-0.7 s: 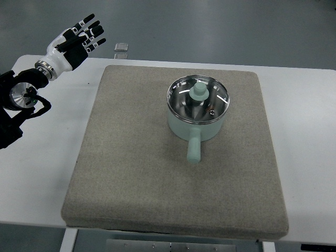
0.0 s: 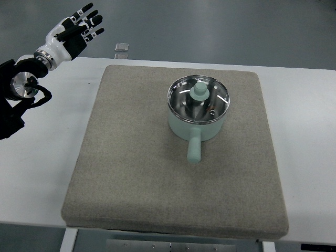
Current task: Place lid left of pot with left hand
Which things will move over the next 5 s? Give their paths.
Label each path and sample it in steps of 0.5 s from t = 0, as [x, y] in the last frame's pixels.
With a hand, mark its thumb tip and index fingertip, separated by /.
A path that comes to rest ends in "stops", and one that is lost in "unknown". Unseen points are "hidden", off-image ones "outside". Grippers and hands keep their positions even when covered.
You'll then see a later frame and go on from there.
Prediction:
glass lid with mint green knob: [198, 99] [198, 99] [198, 99] [198, 99] [198, 99] [198, 99] [198, 99] [198, 99] [198, 99] [198, 99] [197, 91]
white and black robot hand: [101, 18]/[92, 4] [123, 42]/[122, 10] [144, 60]/[157, 19] [168, 77]/[195, 40] [188, 98]/[226, 73] [186, 100]/[223, 78] [185, 100]/[218, 83] [186, 98]/[215, 86] [189, 96]/[213, 85] [192, 94]/[207, 89] [191, 85]/[205, 80]

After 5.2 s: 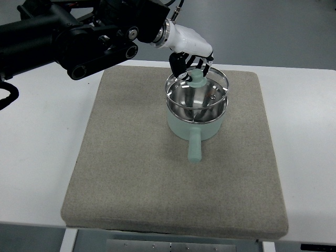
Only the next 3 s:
glass lid with mint green knob: [197, 87] [158, 70] [131, 90] [133, 100] stops
white and black robot hand: [191, 80]/[204, 76] [152, 64]/[165, 58] [124, 86]/[138, 75] [119, 93]/[146, 63] [140, 43]/[135, 2] [119, 4]/[109, 0] [112, 15]/[107, 10]

